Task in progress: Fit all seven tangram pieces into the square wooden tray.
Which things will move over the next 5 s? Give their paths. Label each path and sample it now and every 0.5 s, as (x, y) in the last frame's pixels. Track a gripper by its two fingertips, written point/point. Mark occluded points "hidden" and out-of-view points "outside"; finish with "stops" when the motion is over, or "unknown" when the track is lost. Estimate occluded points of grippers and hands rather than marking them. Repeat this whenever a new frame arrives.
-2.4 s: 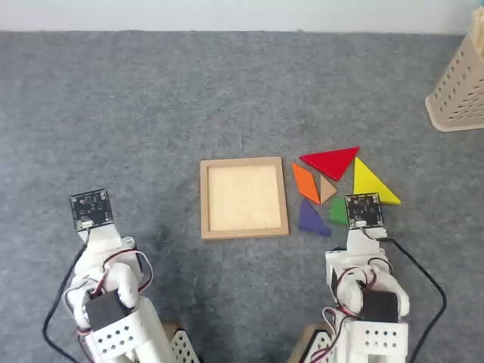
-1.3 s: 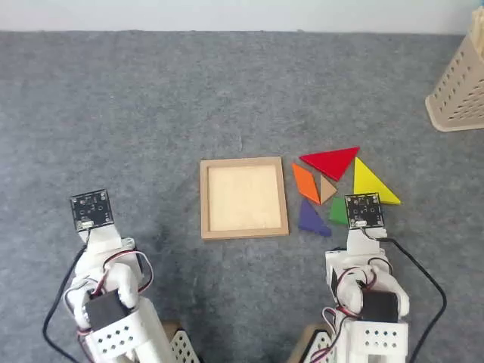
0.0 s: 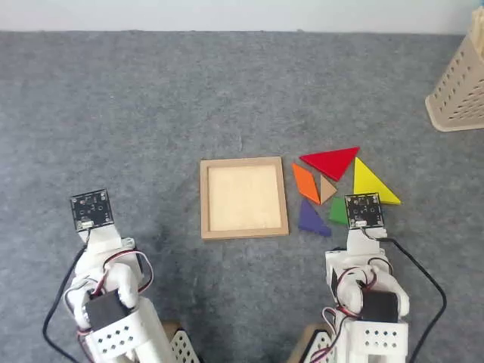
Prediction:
right gripper: (349, 250)/(358, 250) (349, 250)/(358, 250) (349, 250)/(358, 250) (350, 242)/(363, 242) (368, 238)/(386, 238) (367, 214)/(390, 207) (357, 194)/(381, 178) (353, 193)/(378, 174) (354, 190)/(379, 172) (358, 191)/(384, 172) (360, 198)/(387, 174)

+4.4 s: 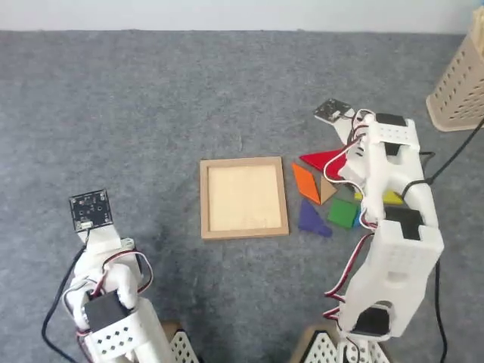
large yellow triangle: (373, 185) (377, 182) (385, 178) (383, 175) (371, 164) (366, 157) (342, 158) (292, 160) (272, 165) (268, 166) (264, 168)
right gripper: (358, 188)/(383, 171) (358, 200)/(386, 174) (365, 194)/(392, 173) (359, 184)/(389, 166) (359, 174)/(385, 156) (360, 169)/(384, 151) (336, 167)/(359, 150) (287, 163)/(310, 149) (268, 169)/(292, 155) stops

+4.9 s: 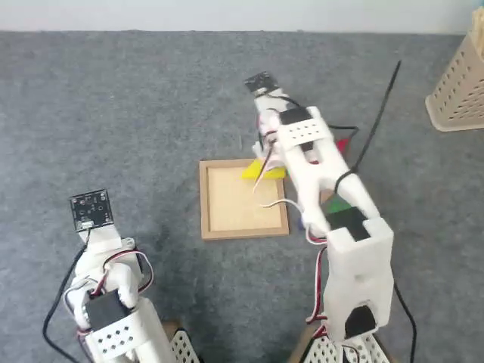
large yellow triangle: (265, 166) (258, 173) (251, 179) (244, 185) (246, 186) (246, 188) (245, 185) (243, 179) stops
right gripper: (268, 166)/(292, 153) (264, 166)/(288, 153) (260, 165)/(285, 152) (256, 164)/(281, 152) (268, 163)/(293, 152) (275, 161)/(299, 151) (252, 206)/(272, 190) (245, 192)/(267, 178) (270, 181)/(293, 169) (317, 166)/(342, 161) (304, 173)/(329, 168)

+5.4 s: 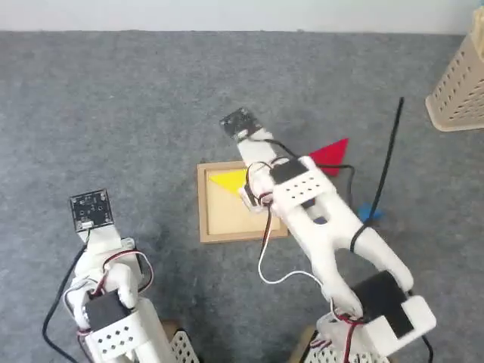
large red triangle: (325, 158) (325, 158) (325, 158) (325, 158) (326, 159) (326, 160) (329, 164) (343, 180) (346, 183) (345, 182) (344, 176)
small tan triangle: hidden (327, 190) (327, 190) (327, 190) (327, 190) (327, 190) (326, 191) (325, 200) stops
right gripper: (257, 203)/(278, 189) (251, 202)/(273, 187) (247, 197)/(268, 183) (254, 193)/(276, 179) (275, 178)/(300, 172) (295, 163)/(324, 165) (314, 154)/(346, 161) (325, 168)/(357, 170) (327, 173)/(360, 174) (325, 178)/(358, 180) (326, 169)/(358, 176)

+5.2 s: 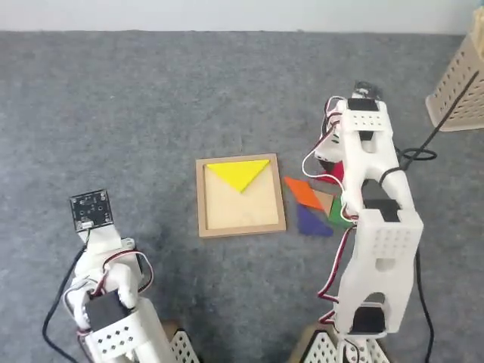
large red triangle: (344, 173) (345, 172) (347, 172) (349, 171) (349, 171) (349, 171) (337, 176) (329, 180) stops
small tan triangle: (324, 201) (324, 201) (324, 201) (324, 201) (324, 201) (324, 201) (324, 208) (323, 214) stops
right gripper: (326, 166)/(358, 173) (327, 164)/(359, 174) (333, 161)/(365, 168) (340, 157)/(372, 162) (340, 159)/(371, 178) (341, 159)/(371, 177) (328, 159)/(358, 165) (319, 160)/(348, 155) (318, 165)/(348, 160) (314, 175)/(344, 170) (310, 182)/(341, 179)

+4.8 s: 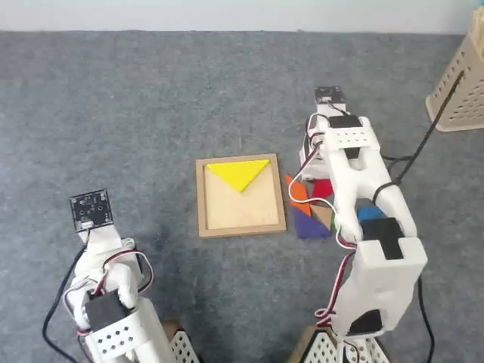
right gripper: (311, 181)/(342, 177) (309, 185)/(340, 182) (309, 179)/(340, 179) (318, 173)/(348, 175) (318, 173)/(347, 175) (317, 174)/(347, 175) (316, 174)/(346, 175) (317, 174)/(347, 175) (317, 173)/(347, 174) (319, 170)/(348, 178) (315, 166)/(344, 178)

